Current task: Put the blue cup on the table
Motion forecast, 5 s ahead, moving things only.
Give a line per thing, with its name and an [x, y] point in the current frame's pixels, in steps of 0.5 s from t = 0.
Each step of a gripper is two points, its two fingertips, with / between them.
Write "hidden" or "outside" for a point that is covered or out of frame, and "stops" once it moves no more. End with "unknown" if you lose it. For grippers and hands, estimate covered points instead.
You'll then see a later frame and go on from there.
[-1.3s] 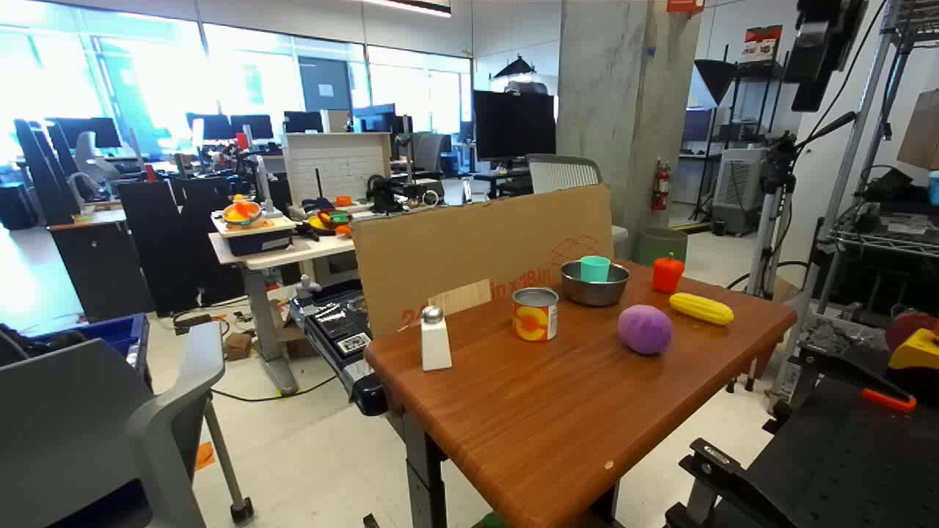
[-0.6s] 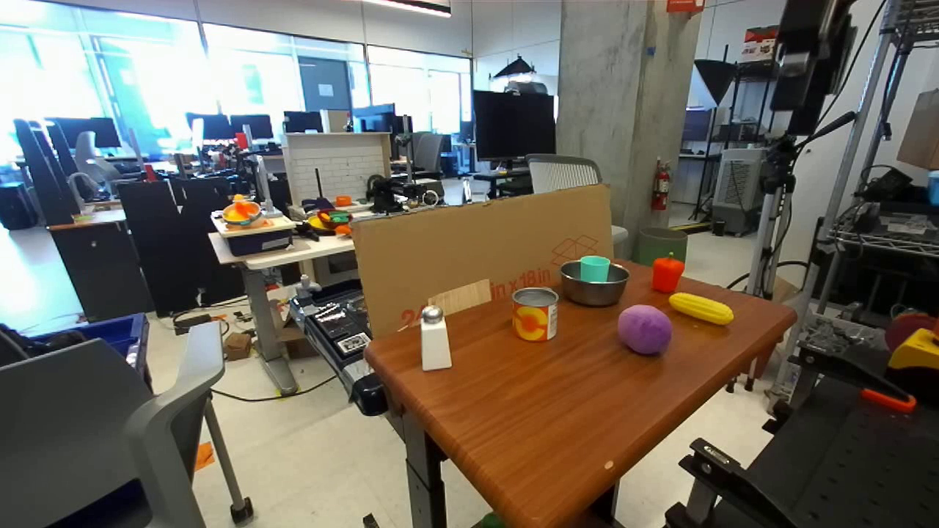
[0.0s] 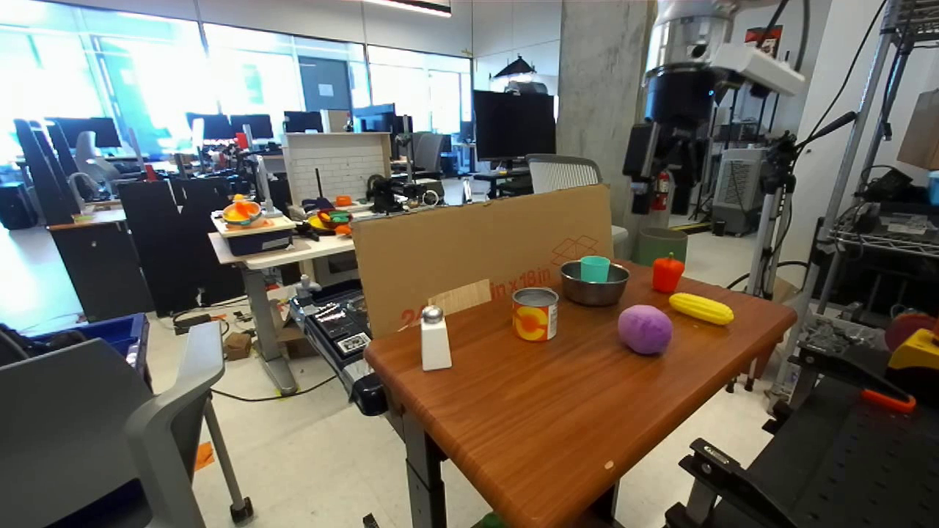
teal blue plastic cup: [594, 277] [594, 277] [594, 277] [594, 277] [592, 275] [595, 266] [600, 251] [606, 237] [606, 280] [607, 327] [607, 361]
gripper: [679, 214]/[644, 214] [641, 231]/[606, 238] [625, 237]/[591, 245] [614, 258]/[582, 268] [600, 270]/[583, 275] [586, 245]/[572, 249] [591, 192]/[577, 196] [603, 225]/[593, 228] [610, 311]/[605, 321] [599, 348]/[595, 363] [611, 345]/[612, 380]

